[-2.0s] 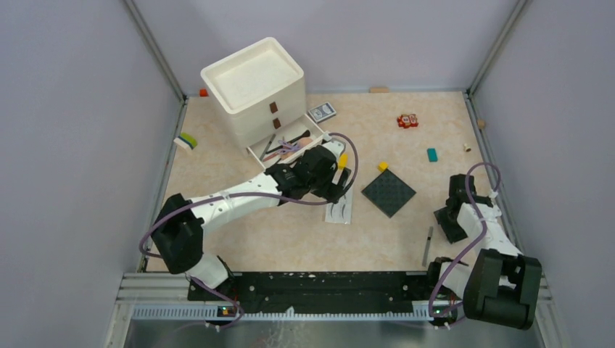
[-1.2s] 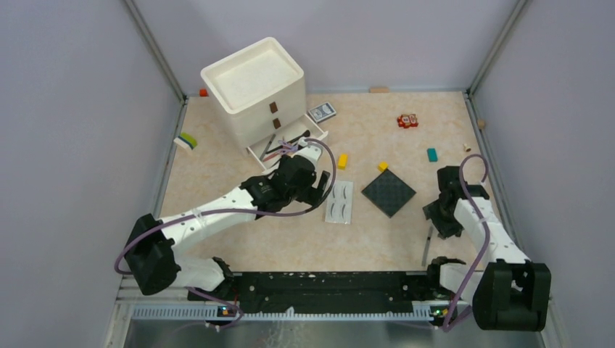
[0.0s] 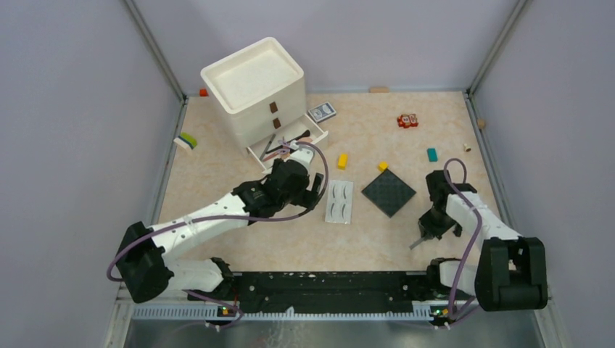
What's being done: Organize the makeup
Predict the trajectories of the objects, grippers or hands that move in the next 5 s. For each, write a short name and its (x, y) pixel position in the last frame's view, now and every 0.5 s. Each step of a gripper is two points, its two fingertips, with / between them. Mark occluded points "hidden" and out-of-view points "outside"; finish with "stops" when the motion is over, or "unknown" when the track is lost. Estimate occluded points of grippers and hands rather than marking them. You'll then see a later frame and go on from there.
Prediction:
grey makeup pencil: (424, 239) (380, 153) (298, 132) (280, 135) (277, 134) (279, 133) (279, 133) (279, 133) (279, 133) (280, 135) hidden
robot's left gripper: (288, 184)/(314, 194) (231, 148)/(262, 148) (219, 171)/(250, 170) (217, 169)/(248, 168) (219, 163)/(249, 161) (220, 125)/(250, 119) (203, 101)/(230, 88) (204, 102)/(225, 92) (216, 97)/(223, 93) stops
robot's right gripper: (425, 237)/(426, 238) (379, 154)/(380, 154) (302, 124)/(302, 124) (284, 126)/(297, 136) (309, 120)/(327, 126) (339, 146)/(356, 151) (327, 158)/(343, 161) (317, 166)/(332, 169) (316, 162)/(329, 166) (312, 156)/(314, 156) (290, 154)/(291, 154)

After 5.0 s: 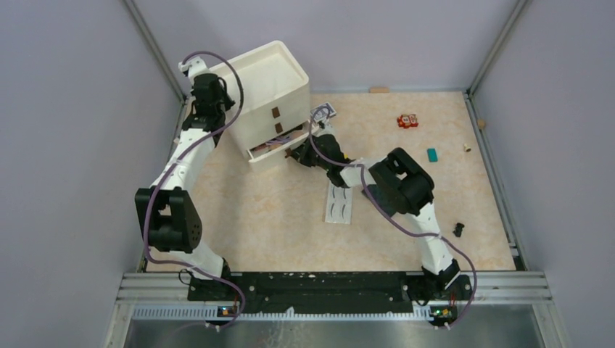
white three-drawer organizer: (262, 100) (266, 103) (271, 106) (272, 108) (274, 112) stops
white drawer with brown tab: (279, 143) (280, 144) (281, 144) (283, 147) (285, 151) stops
white drawer with brown tab: (276, 127) (278, 130) (281, 134) (283, 137) (284, 141) stops
robot's left gripper: (220, 98)/(226, 95) (222, 100)/(229, 96) (225, 103)/(231, 101) (228, 107)/(233, 104) (231, 117)/(244, 111) stops
robot's right gripper: (289, 152)/(290, 153) (281, 147)/(282, 147) (302, 145)/(307, 145) (306, 144)/(318, 143) (295, 147)/(309, 145) (288, 147)/(300, 147) (286, 148)/(295, 148) (288, 145)/(291, 145) (291, 149)/(292, 149) (300, 156)/(301, 156) (287, 148)/(296, 148)

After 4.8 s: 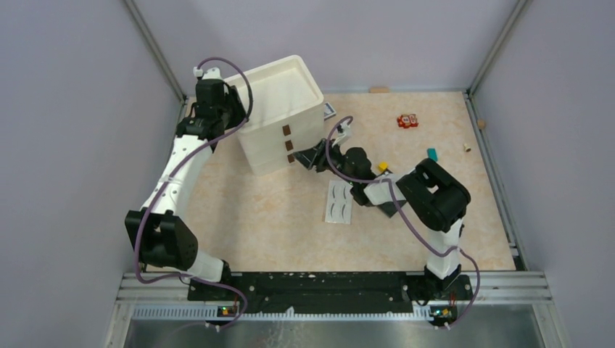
white drawer with brown tab: (285, 143) (285, 143) (285, 143) (285, 143) (285, 143) (285, 143) (287, 146) (291, 152) (295, 157) stops
robot's left gripper: (231, 118)/(246, 113) (230, 117)/(245, 112) (230, 116)/(244, 111) (230, 116)/(244, 111) (230, 115)/(244, 111) (230, 115)/(244, 110) (230, 115)/(243, 110) (230, 115)/(243, 110) (230, 115)/(243, 110) (224, 117)/(239, 112) (299, 136)/(317, 141)
robot's right gripper: (293, 154)/(300, 153) (285, 149)/(295, 149) (283, 152)/(291, 153) (282, 150)/(289, 150) (286, 148)/(288, 148) (290, 151)/(290, 151) (293, 152)/(293, 152) (299, 164)/(299, 164) (305, 175)/(306, 175) (316, 176)/(324, 174) (356, 185)/(366, 186)

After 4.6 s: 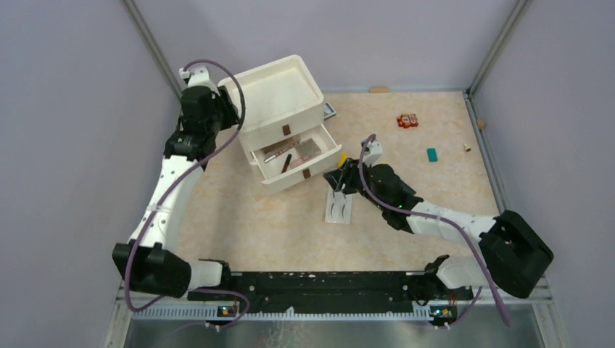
robot's left gripper: (222, 113)/(237, 109) (319, 165)/(336, 173) (327, 201)/(344, 212) (319, 199)/(337, 207) (331, 199)/(347, 207) (338, 201)/(352, 209) stops
robot's right gripper: (325, 173)/(335, 172) (360, 187)/(370, 190) (356, 196)/(364, 198) (360, 199)/(368, 202) (359, 203)/(367, 207) (364, 201)/(370, 207) (358, 201)/(362, 208) (354, 203)/(357, 208) (353, 201)/(356, 207) (357, 202)/(361, 208) (367, 190)/(382, 199)

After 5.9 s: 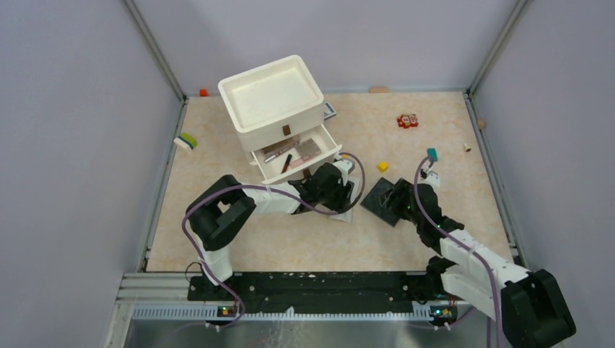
white eyebrow stencil card: (344, 200) (344, 200) (344, 201) (344, 204) (343, 207) (344, 211) (346, 217) stops
dark square plate: (386, 202) (389, 199) (393, 195) (397, 191) (400, 188) stops
robot's left gripper: (338, 200)/(349, 206) (338, 200)/(349, 206) (337, 201)/(349, 207) (337, 201)/(348, 208) (335, 207)/(347, 213) (337, 209)/(349, 216) (337, 209)/(351, 217) (334, 209)/(350, 217) (330, 199)/(347, 209) (322, 199)/(340, 209) (316, 192)/(334, 202)
robot's right gripper: (381, 195)/(396, 203) (359, 203)/(372, 205) (366, 204)/(381, 211) (373, 187)/(390, 194) (354, 190)/(370, 198) (346, 188)/(355, 198) (348, 195)/(352, 204) (349, 198)/(352, 208) (349, 200)/(352, 208) (350, 203)/(353, 209) (353, 207)/(355, 209)

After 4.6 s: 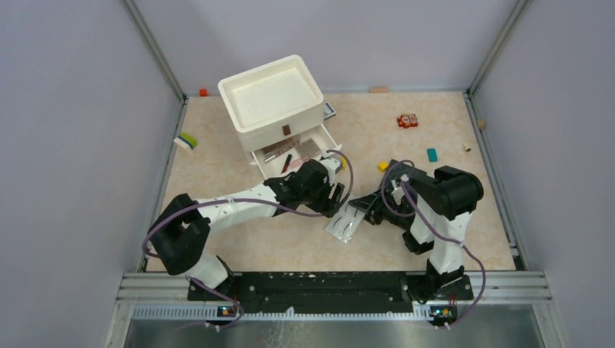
white eyebrow stencil card: (346, 219) (349, 220) (355, 201) (377, 175) (365, 156) (326, 144) (308, 147) (304, 149) (304, 150) (307, 150) (309, 150)
robot's left gripper: (321, 199)/(339, 210) (315, 192)/(333, 202) (308, 181)/(328, 191) (288, 167)/(310, 175) (254, 144)/(281, 151) (226, 157)/(254, 160) stops
robot's right gripper: (350, 203)/(353, 209) (354, 208)/(355, 209) (353, 189)/(354, 189) (389, 164)/(389, 164) (369, 144)/(370, 144) (333, 128)/(334, 129) (315, 136)/(316, 136) (305, 137)/(307, 139) (301, 129)/(309, 137) (318, 116)/(332, 125) (324, 121)/(331, 123)

